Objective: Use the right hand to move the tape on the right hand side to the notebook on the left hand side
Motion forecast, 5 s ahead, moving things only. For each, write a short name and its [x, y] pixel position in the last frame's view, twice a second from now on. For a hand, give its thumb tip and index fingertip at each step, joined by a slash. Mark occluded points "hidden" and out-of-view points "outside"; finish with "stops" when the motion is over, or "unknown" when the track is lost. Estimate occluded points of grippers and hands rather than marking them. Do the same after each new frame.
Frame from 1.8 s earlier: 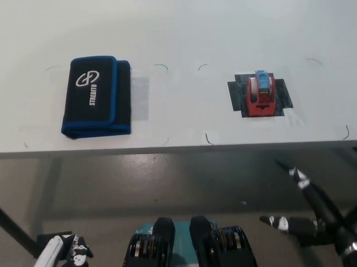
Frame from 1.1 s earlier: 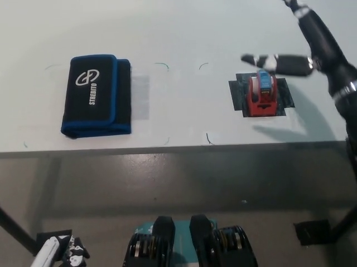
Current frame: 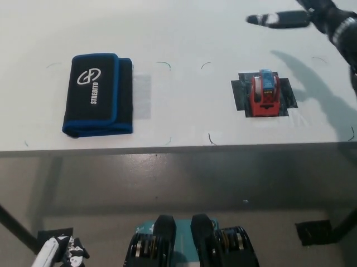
red tape dispenser: [261, 94] [261, 94] [261, 94] [257, 94] [242, 96] [219, 99] [204, 101] [194, 106] [185, 112] stops
left robot hand: [77, 239]/[71, 237] [77, 239]/[71, 238] [76, 239]/[70, 237] [71, 234]/[65, 233] [68, 230]/[62, 229] [68, 227]/[61, 226] [68, 224]/[61, 222] [68, 218]/[62, 216] [69, 212]/[63, 211] stops
right robot hand: [246, 19]/[276, 0] [260, 57]/[283, 27] [258, 87]/[278, 54] [246, 91]/[264, 64] [223, 91]/[240, 66] [196, 87]/[213, 60] [181, 86]/[198, 57] [171, 93]/[188, 67] [162, 102]/[179, 78] [162, 101]/[180, 75] [214, 78]/[235, 39]

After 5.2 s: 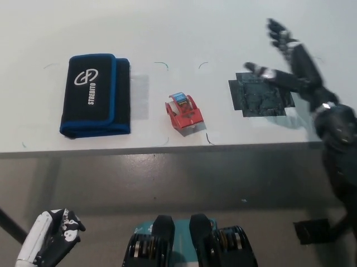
left robot hand: [71, 211]/[65, 210] [71, 212]/[66, 210] [68, 203]/[63, 201] [68, 205]/[63, 203] [68, 207]/[63, 206] [70, 211]/[65, 210] [72, 211]/[67, 210] stops
right robot hand: [245, 65]/[268, 19] [278, 118]/[308, 58] [278, 198]/[303, 133] [265, 211]/[286, 148] [264, 216]/[282, 154] [268, 221]/[284, 160] [269, 221]/[285, 160] stops

